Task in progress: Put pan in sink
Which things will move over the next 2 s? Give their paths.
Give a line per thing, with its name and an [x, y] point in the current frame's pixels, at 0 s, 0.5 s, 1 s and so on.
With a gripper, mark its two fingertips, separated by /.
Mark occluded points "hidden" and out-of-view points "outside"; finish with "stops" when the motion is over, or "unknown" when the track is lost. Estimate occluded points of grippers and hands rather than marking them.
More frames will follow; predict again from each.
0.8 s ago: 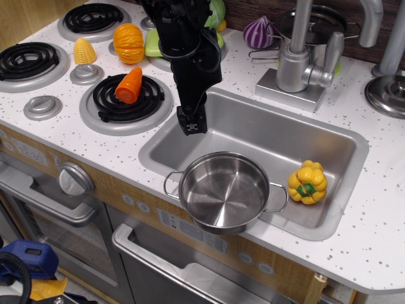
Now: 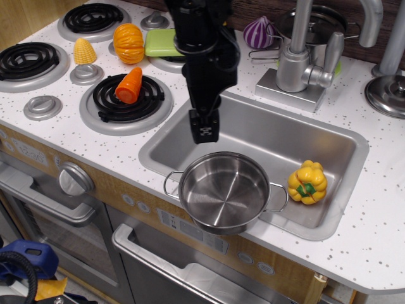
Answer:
shallow steel pan with two handles: [225, 193] [225, 193] [225, 193] [221, 175] [220, 164]
black robot gripper: [206, 143]/[208, 136] [211, 162]/[214, 154] [216, 181]/[220, 172] [216, 160]/[219, 152] [216, 148]/[219, 141]

